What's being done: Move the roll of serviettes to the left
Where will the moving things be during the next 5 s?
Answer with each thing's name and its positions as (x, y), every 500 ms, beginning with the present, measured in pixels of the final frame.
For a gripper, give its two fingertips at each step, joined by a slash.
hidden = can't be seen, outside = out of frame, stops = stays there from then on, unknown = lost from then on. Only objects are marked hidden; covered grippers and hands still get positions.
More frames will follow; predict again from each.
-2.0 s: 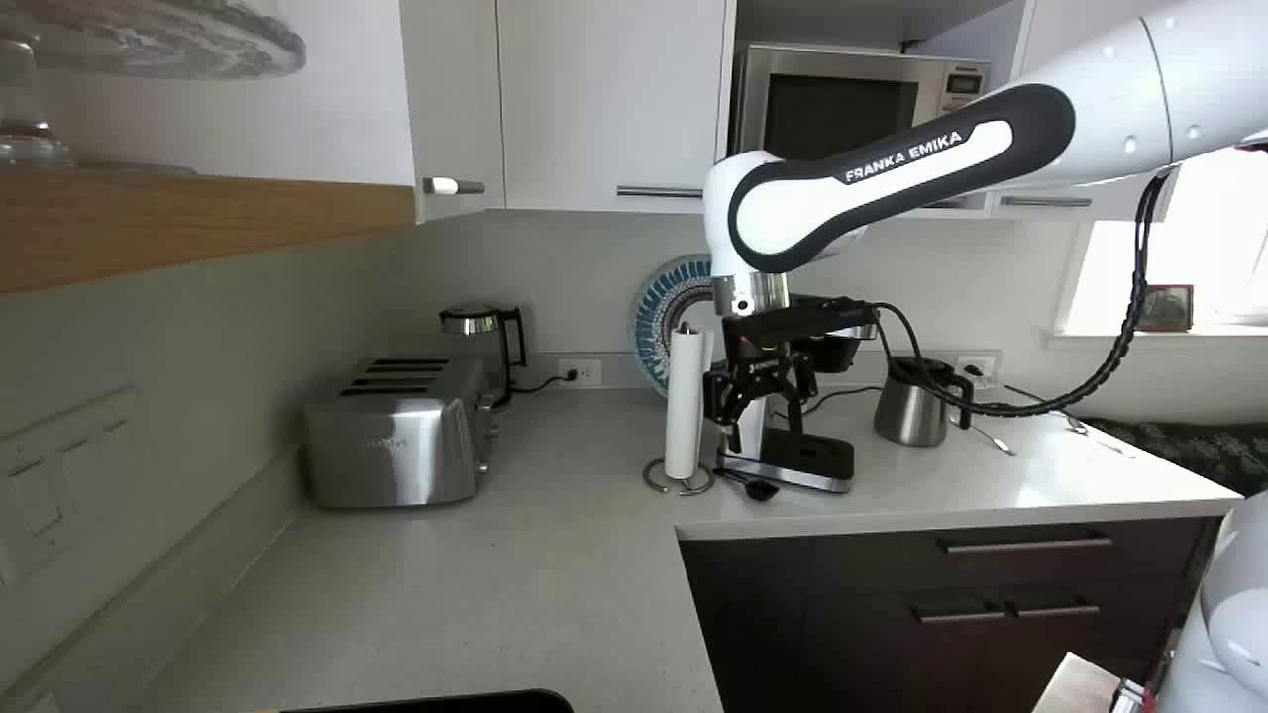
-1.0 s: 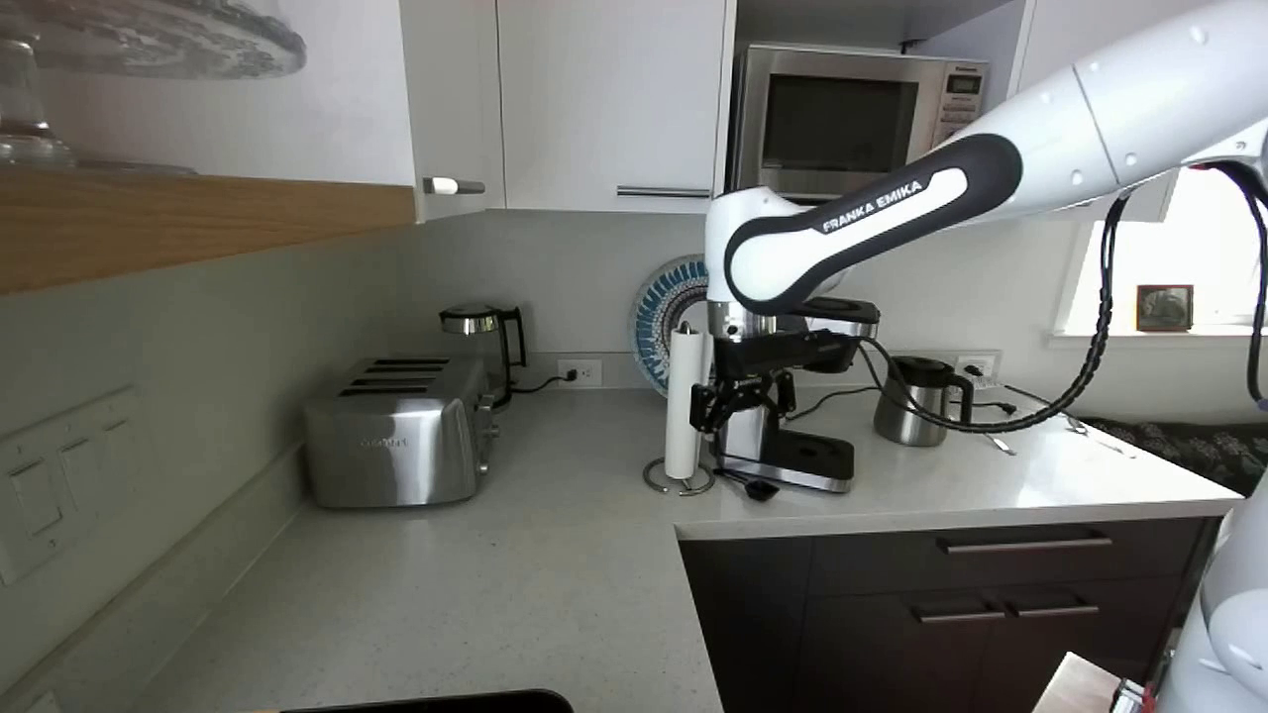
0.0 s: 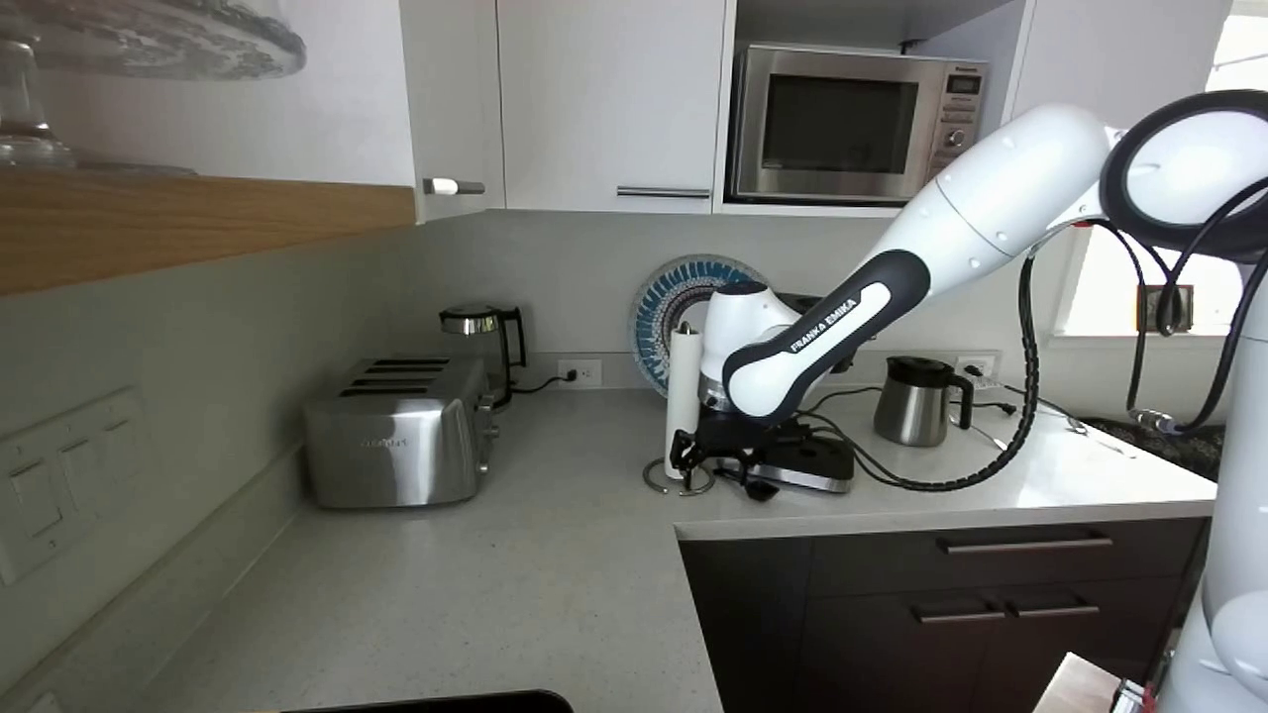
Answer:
white paper towel roll on metal holder: (684, 412) (684, 412) (684, 412) (681, 412) (678, 412) (677, 412) (676, 412) (676, 412) (655, 414) (619, 417) (574, 407)
gripper: (739, 482)/(689, 486) (732, 478)/(684, 480) (719, 482)/(676, 482) (704, 483)/(675, 482) (695, 483)/(675, 482) (692, 480)/(672, 479) (691, 481)/(671, 481) (680, 482)/(674, 482) (656, 488)/(650, 488) (623, 498)/(618, 498) (601, 477)/(596, 479)

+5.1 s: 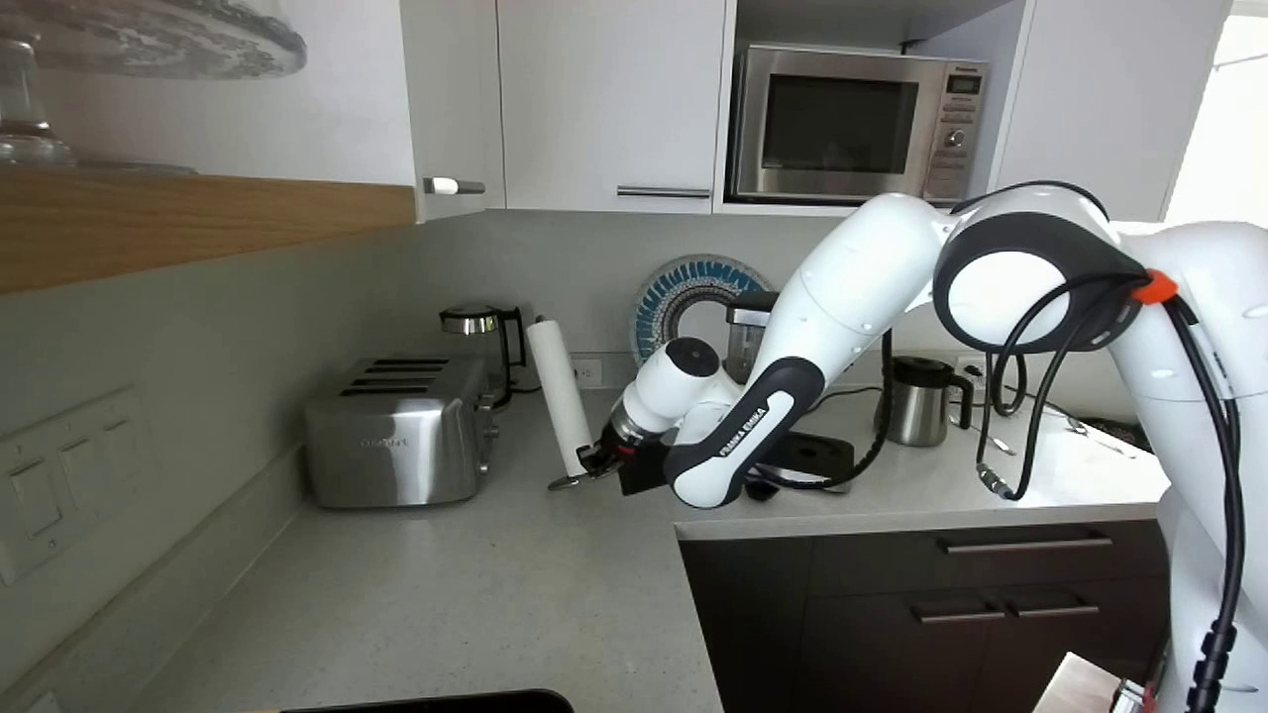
white paper towel roll on metal holder: (563, 404) (553, 408) (549, 415) (545, 422) (541, 430) stops
gripper: (595, 472)/(590, 473) (591, 476)/(586, 478) (593, 496)/(588, 497) (582, 503)/(577, 505) (558, 508)/(553, 510) (559, 497)/(537, 507) (585, 495)/(547, 512) (631, 488)/(588, 508) (702, 474)/(657, 484) (754, 437)/(706, 436) (779, 401)/(725, 399)

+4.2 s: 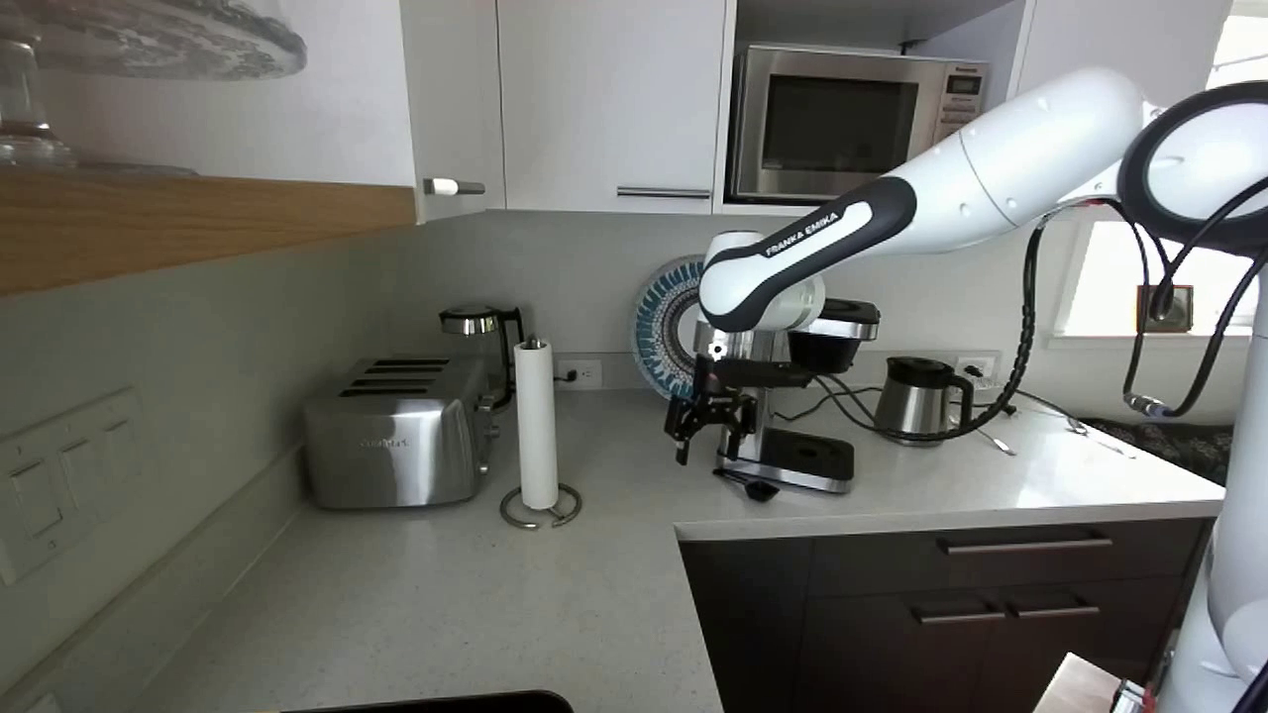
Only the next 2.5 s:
gripper: (731, 459)/(685, 463) (759, 423)/(709, 420) (804, 385)/(749, 388) (835, 352)/(787, 360) stops

